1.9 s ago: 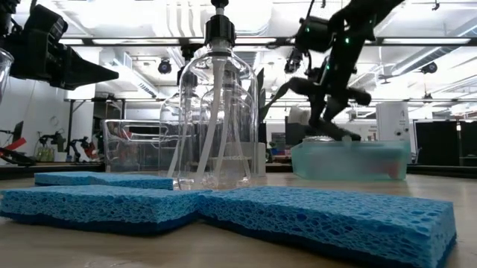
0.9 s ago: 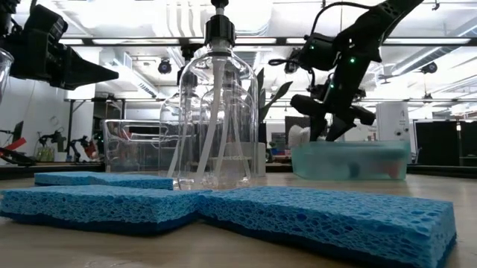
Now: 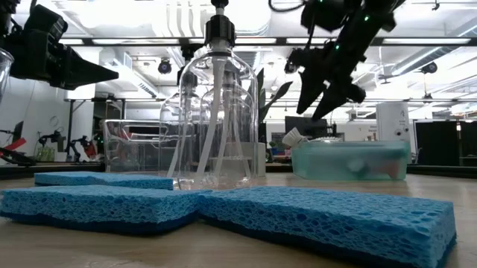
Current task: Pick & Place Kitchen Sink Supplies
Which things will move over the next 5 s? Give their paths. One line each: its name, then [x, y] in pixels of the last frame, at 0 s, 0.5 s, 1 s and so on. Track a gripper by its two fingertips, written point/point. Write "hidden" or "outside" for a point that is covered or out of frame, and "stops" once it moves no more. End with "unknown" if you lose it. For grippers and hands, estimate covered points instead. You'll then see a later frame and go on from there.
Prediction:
blue sponge: [76, 179] [76, 179] [76, 179] [76, 179] [76, 179] [76, 179] [76, 179] [76, 179] [76, 179] [75, 178] [73, 143]
robot's left gripper: [114, 80]/[114, 80] [114, 80]/[114, 80] [114, 80]/[114, 80] [114, 80]/[114, 80] [116, 67]/[116, 67] [114, 64]/[113, 60] [87, 97]/[78, 86] [75, 135]/[54, 134] [66, 169]/[39, 176] [57, 181]/[52, 183] [57, 140]/[57, 140]
robot's right gripper: [300, 113]/[314, 119] [307, 97]/[315, 103] [326, 88]/[328, 93] [326, 85]/[326, 85] [309, 72]/[309, 72] [339, 46]/[339, 46] [374, 63]/[374, 63] [400, 41]/[400, 41] [407, 50]/[407, 50] stops

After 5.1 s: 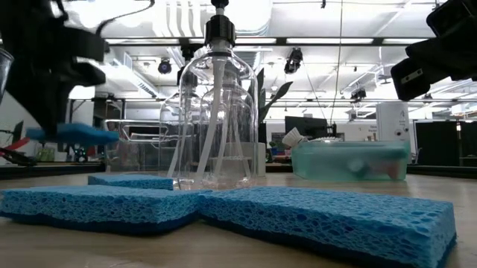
clear plastic bin: [4, 74] [4, 74] [4, 74] [4, 74] [4, 74] [4, 74] [4, 74] [4, 74] [4, 74] [7, 91] [10, 106]
robot's left gripper: [56, 127]/[56, 127] outside outside outside outside outside outside [71, 42]/[41, 32] [118, 106]/[93, 106] [116, 148]/[89, 153] [122, 89]/[108, 80]

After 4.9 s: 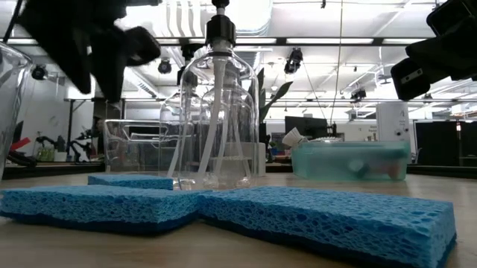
blue sponge: [130, 183] [130, 183] [130, 183] [131, 183] [126, 161] [103, 80] [106, 105] [116, 141] [127, 178] [141, 170] [156, 156]
clear soap dispenser bottle: [186, 123] [186, 123] [187, 123] [188, 123] [184, 111] [165, 66] [157, 81] [168, 102] [180, 124] [185, 123] [189, 123]
robot's left gripper: [114, 96]/[91, 90] [126, 118]/[126, 114] [114, 157]/[119, 155] [107, 177]/[111, 174] [115, 159]/[116, 159] [89, 77]/[89, 77] [98, 112]/[98, 112] [96, 165]/[96, 165] [112, 166]/[112, 166] [123, 161]/[123, 161] [138, 154]/[138, 154]

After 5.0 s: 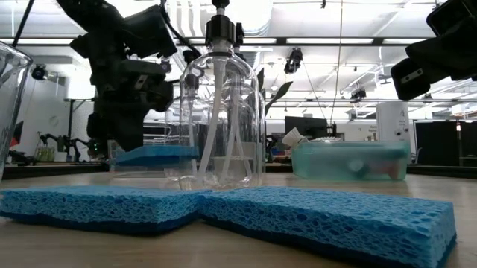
blue sponge: [156, 156] [163, 154] [165, 155] [106, 167] [109, 183] [109, 183] [109, 183] [109, 183] [108, 183] [107, 184] hidden
clear soap dispenser bottle: [189, 123] [197, 124] [200, 124] [191, 124] [190, 124] [192, 124] stops
robot's left gripper: [138, 154]/[138, 154] [144, 157]/[144, 157] [150, 155]/[150, 155] [95, 164]/[95, 164] [98, 165]/[101, 157] [125, 159]/[132, 147] [126, 148]/[132, 133] [85, 128]/[87, 110] [86, 169]/[92, 157] [85, 192]/[89, 186] [91, 160]/[91, 160]

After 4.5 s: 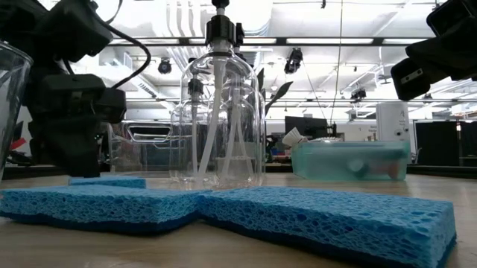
robot's left gripper: [85, 192]/[89, 186] [91, 160]/[91, 160] [74, 67]/[74, 67] outside outside outside outside outside [140, 32]/[100, 20] [125, 134]/[79, 148] [130, 183]/[89, 205]

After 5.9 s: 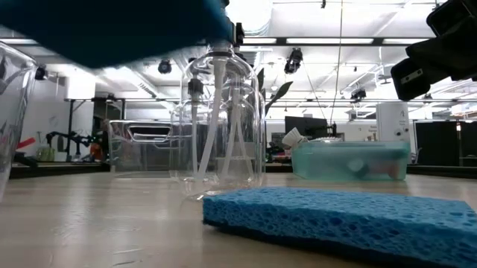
blue sponge: [345, 226] [345, 226] [345, 226] [345, 226] [345, 226] [345, 226] [345, 226] [345, 226] [342, 212] [330, 142] [317, 72]
robot's left gripper: outside outside outside outside outside outside outside [232, 31]/[204, 26] [227, 169]/[198, 198] [224, 200]/[222, 202] [183, 75]/[183, 75]

